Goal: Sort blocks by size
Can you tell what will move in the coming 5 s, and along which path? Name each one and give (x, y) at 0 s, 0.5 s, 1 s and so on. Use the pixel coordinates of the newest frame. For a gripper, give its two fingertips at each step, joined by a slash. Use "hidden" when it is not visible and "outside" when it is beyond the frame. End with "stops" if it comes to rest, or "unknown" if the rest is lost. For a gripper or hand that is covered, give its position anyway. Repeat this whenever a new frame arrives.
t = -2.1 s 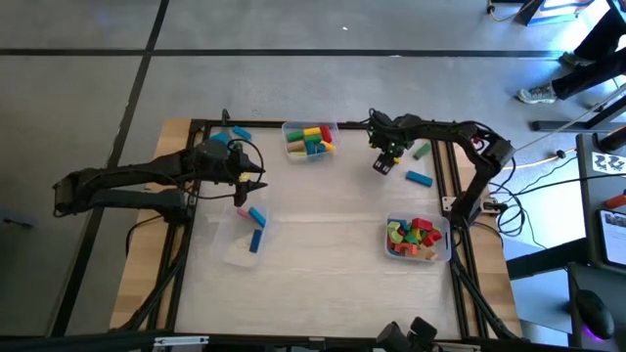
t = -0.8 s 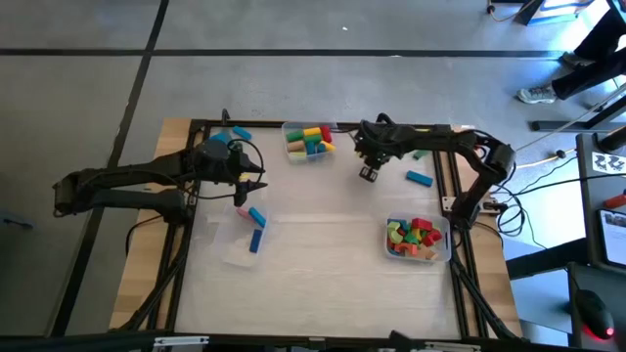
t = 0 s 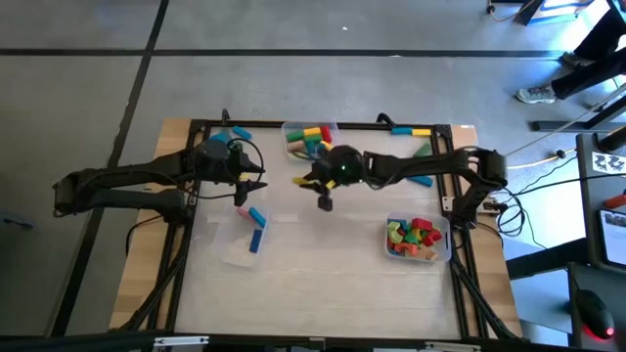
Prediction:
yellow cylinder block: (302, 181) (283, 204) (264, 219) (244, 234) (237, 241) stops
robot's right gripper: (301, 185)/(301, 180) (280, 209)/(279, 204) (253, 214)/(253, 210) (250, 218)/(249, 208) (272, 209)/(272, 198) (324, 171)/(328, 161) (382, 136)/(390, 129) (410, 140)/(419, 136) (417, 153)/(422, 150) (420, 152)/(421, 152) (405, 159)/(406, 158)

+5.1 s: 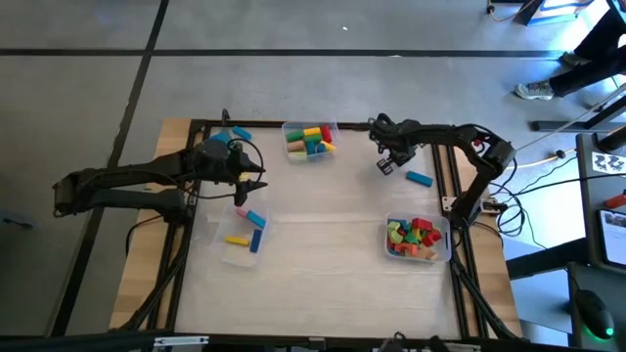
green cylinder block: hidden hidden hidden hidden hidden hidden hidden hidden (312, 193) (296, 197) (274, 203)
robot's right gripper: (400, 162)/(401, 161) (364, 179)/(365, 178) (353, 182)/(353, 181) (363, 169)/(364, 166) (367, 179)/(368, 166) (366, 185)/(365, 173) (365, 184)/(365, 178) (351, 186)/(352, 181) (310, 195)/(310, 188) (289, 199)/(289, 192) (268, 208)/(268, 201)

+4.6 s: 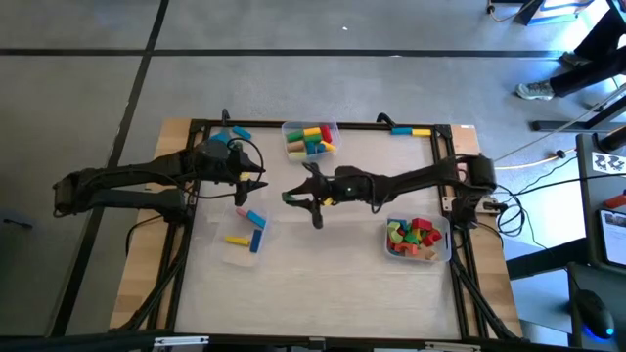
green cylinder block: (292, 198) (269, 204) (264, 209) (258, 213) stops
robot's left gripper: (266, 171)/(267, 184) (265, 172)/(267, 184) (265, 172)/(267, 184) (265, 172)/(267, 184) (264, 173)/(266, 185) (262, 170)/(265, 182) (250, 156)/(257, 165) (240, 156)/(249, 163) (236, 151)/(247, 156) (234, 149)/(245, 154) (243, 156)/(253, 161)
robot's right gripper: (287, 202)/(286, 195) (264, 209)/(264, 201) (246, 210)/(246, 202) (245, 213)/(245, 206) (250, 217)/(251, 202) (272, 200)/(273, 184) (294, 181)/(294, 168) (316, 183)/(315, 171) (325, 188)/(323, 175) (326, 189)/(324, 177) (323, 201)/(321, 188)

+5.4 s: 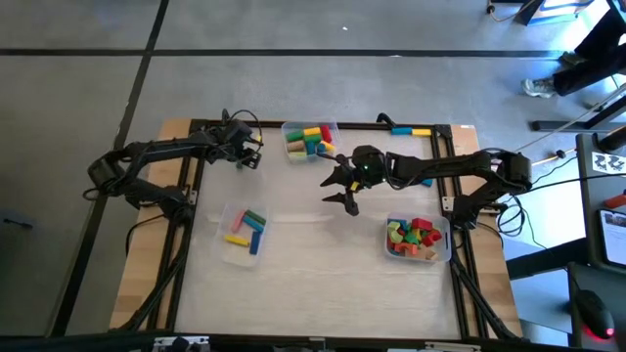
green rectangular block: (240, 160) hidden hidden hidden hidden hidden (254, 238) (254, 242) stops
robot's left gripper: (239, 150)/(250, 155) (237, 157)/(247, 162) (241, 159)/(246, 161) (247, 162)/(252, 165) (256, 194)/(259, 199) (244, 225)/(246, 230) (245, 217)/(249, 227) (251, 185)/(257, 194) (239, 150)/(249, 156) (234, 143)/(245, 148) (232, 136)/(243, 139)

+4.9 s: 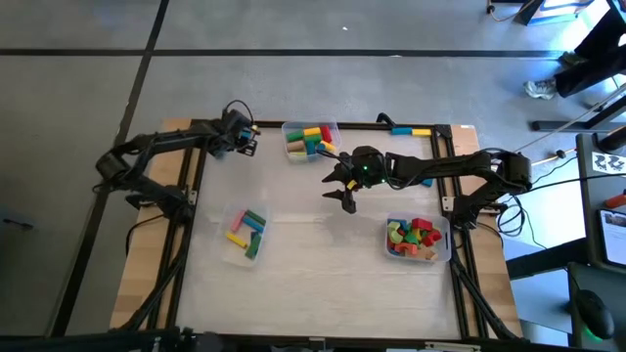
blue cylinder block: (242, 132) hidden hidden (245, 160) (248, 164) (248, 166) (248, 166) (248, 166) (246, 188) (249, 227) (250, 233)
robot's left gripper: (230, 140)/(241, 144) (237, 128)/(248, 131) (245, 139)/(255, 144) (249, 157)/(256, 164) (250, 152)/(249, 163) (251, 158)/(247, 169) (248, 166)/(246, 170) (246, 166)/(245, 171) (242, 187)/(242, 192) (243, 224)/(242, 230) (249, 228)/(249, 236)

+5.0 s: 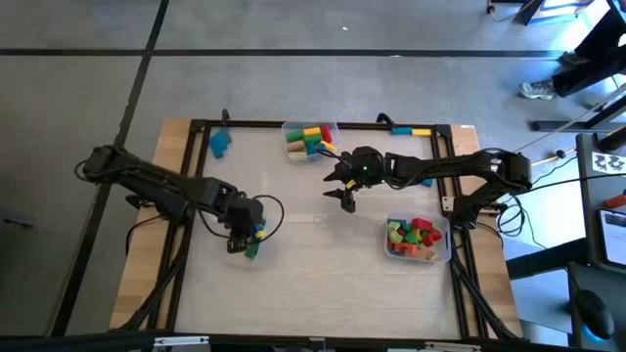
long blue block: (225, 136) (225, 136) hidden hidden (225, 136) (225, 136) (225, 136) hidden hidden (245, 161) (245, 161)
robot's left gripper: (249, 228)/(249, 236) (252, 214)/(255, 225) (251, 150)/(260, 159) (234, 133)/(242, 137) (231, 134)/(231, 134) (226, 134)/(226, 134) (233, 144)/(233, 144) (246, 159)/(246, 159) (244, 149)/(244, 150) (240, 144)/(250, 149) (239, 152)/(249, 156)

